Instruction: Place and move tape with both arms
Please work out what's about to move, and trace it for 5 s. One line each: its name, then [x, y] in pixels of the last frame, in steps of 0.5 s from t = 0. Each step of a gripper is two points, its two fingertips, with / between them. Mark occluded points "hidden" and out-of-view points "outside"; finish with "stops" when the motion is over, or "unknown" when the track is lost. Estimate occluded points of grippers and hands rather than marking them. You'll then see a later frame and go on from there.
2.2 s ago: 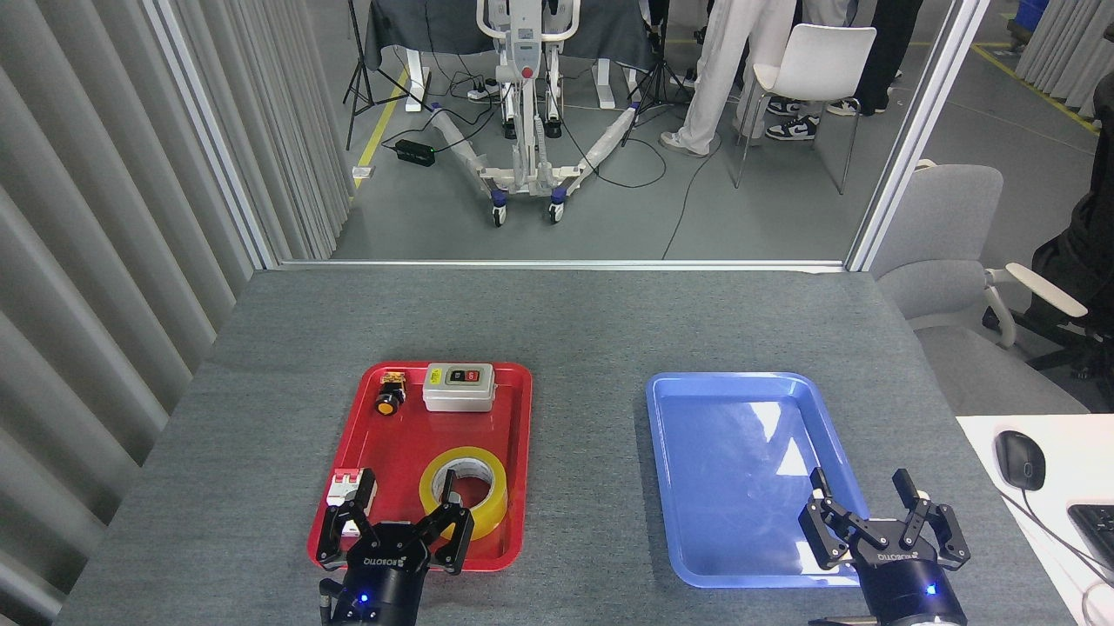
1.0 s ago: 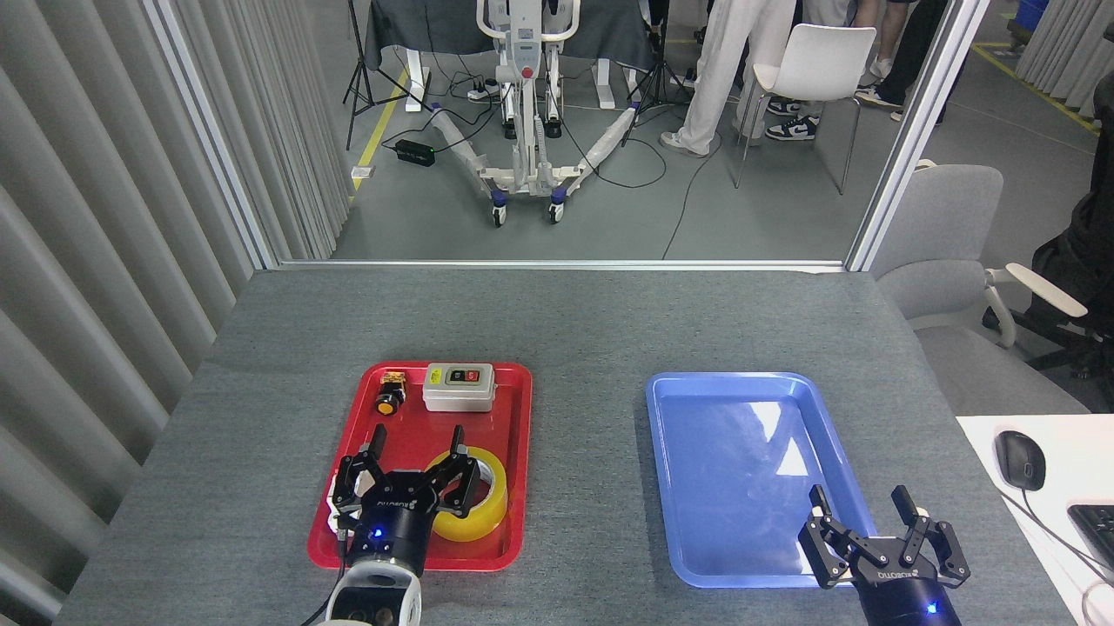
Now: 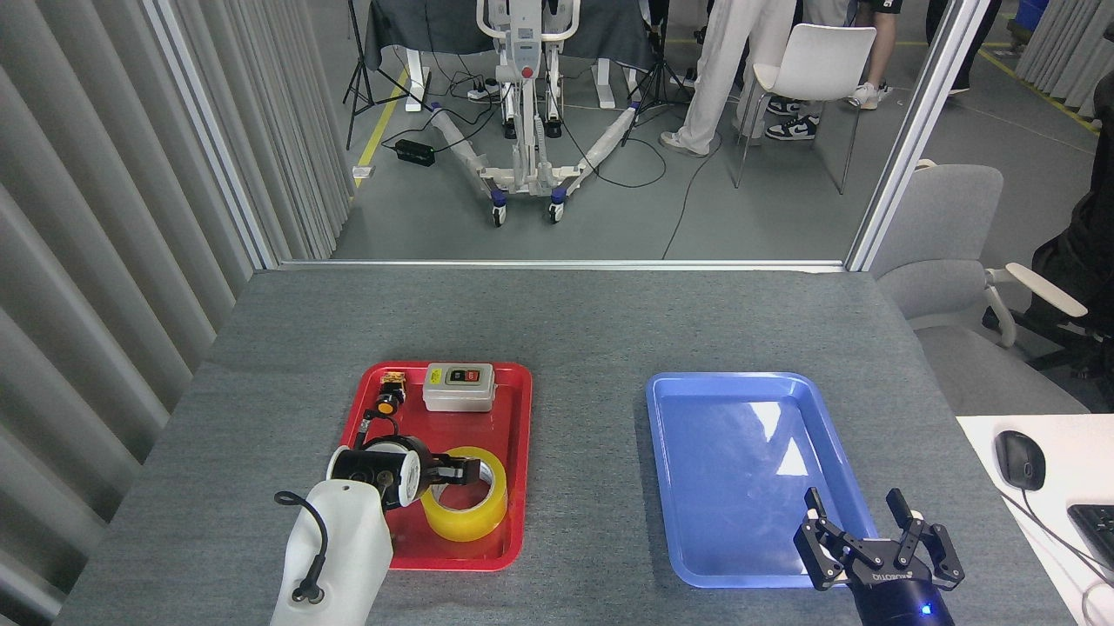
yellow tape roll: [463, 492] [463, 492] [463, 492] [463, 492] [463, 492] [464, 494] [473, 484] [487, 464] [504, 404] [539, 493] [577, 522]
robot's left gripper: [395, 456]/[461, 459] [379, 484]/[446, 488] [395, 485]/[461, 490] [391, 482]/[456, 487] [397, 481]/[460, 487] [419, 484]/[445, 487] [432, 486]/[439, 487] [454, 464]/[454, 464] [485, 417]/[485, 417] [530, 507]/[530, 507] [571, 531]/[571, 531]
robot's right gripper: [889, 490]/[812, 490] [886, 492]/[810, 492] [884, 493]/[807, 494] [880, 494]/[805, 496] [880, 497]/[804, 499] [880, 499]/[804, 500] [880, 499]/[804, 500] [880, 499]/[804, 500] [882, 493]/[806, 495] [880, 489]/[804, 492] [786, 484]/[722, 516]

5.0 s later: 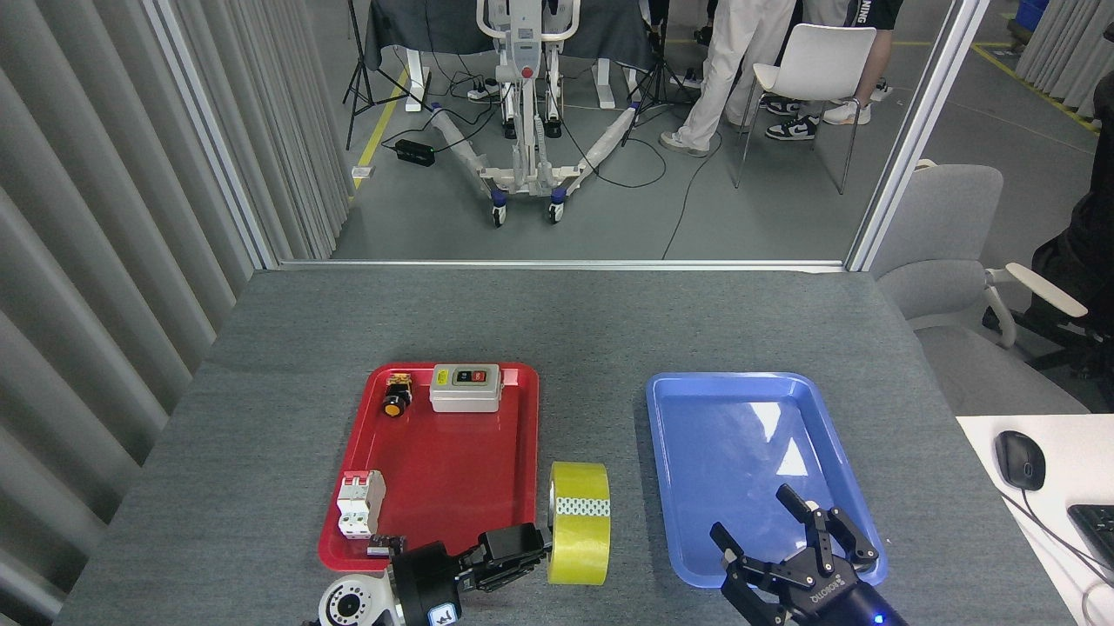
yellow tape roll: [580, 523] [580, 525] [580, 521] [580, 518] [579, 517] [578, 515] [583, 513] [595, 504] [658, 447] [755, 405] [783, 429]
robot's left gripper: [571, 531]/[571, 531] [570, 533]/[570, 533] [570, 527]/[570, 527] [569, 526]/[569, 526] [570, 524]/[570, 524] [568, 522]/[568, 522] [549, 539]/[560, 514] [545, 533]/[557, 511] [512, 490]/[532, 470] [414, 407]/[470, 402] [422, 413]/[488, 417]
robot's right gripper: [777, 489]/[716, 526] [689, 528]/[669, 601] [619, 528]/[606, 592] [589, 531]/[580, 586] [578, 542]/[570, 581] [571, 538]/[566, 562] [575, 535]/[571, 555] [574, 536]/[570, 553] [616, 468]/[611, 482] [753, 408]/[743, 411] [755, 430]/[745, 432]

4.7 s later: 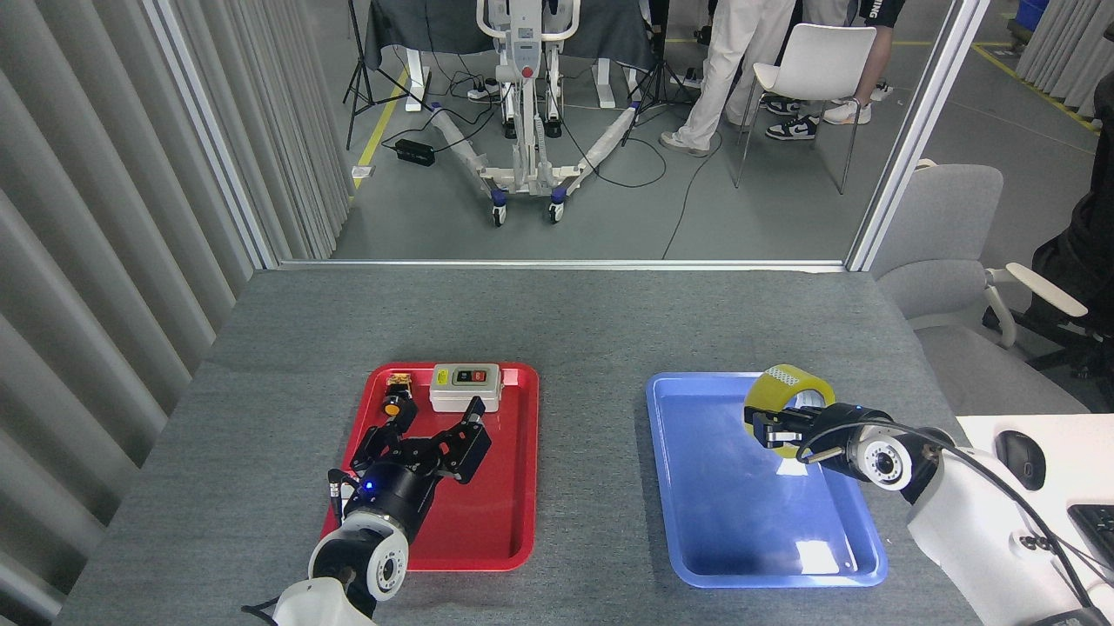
yellow tape roll: [788, 410] [778, 445] [775, 459] [767, 461] [766, 461] [759, 469] stops
robot's left gripper: [416, 400]/[477, 398] [436, 420]/[503, 435] [388, 432]/[455, 444] [368, 423]/[438, 435] [359, 426]/[429, 436] [354, 441]/[425, 449] [353, 440]/[423, 448] [347, 440]/[418, 447] [342, 440]/[413, 447] [340, 441]/[411, 448] [332, 442]/[403, 447]
robot's right gripper: [761, 412]/[750, 414] [749, 443]/[739, 444] [746, 456]/[734, 456] [737, 458]/[721, 457] [740, 458]/[722, 457] [745, 466]/[715, 464] [750, 457]/[709, 454] [776, 416]/[722, 417] [821, 358]/[752, 369] [848, 442]/[774, 449] [843, 479]/[768, 482]

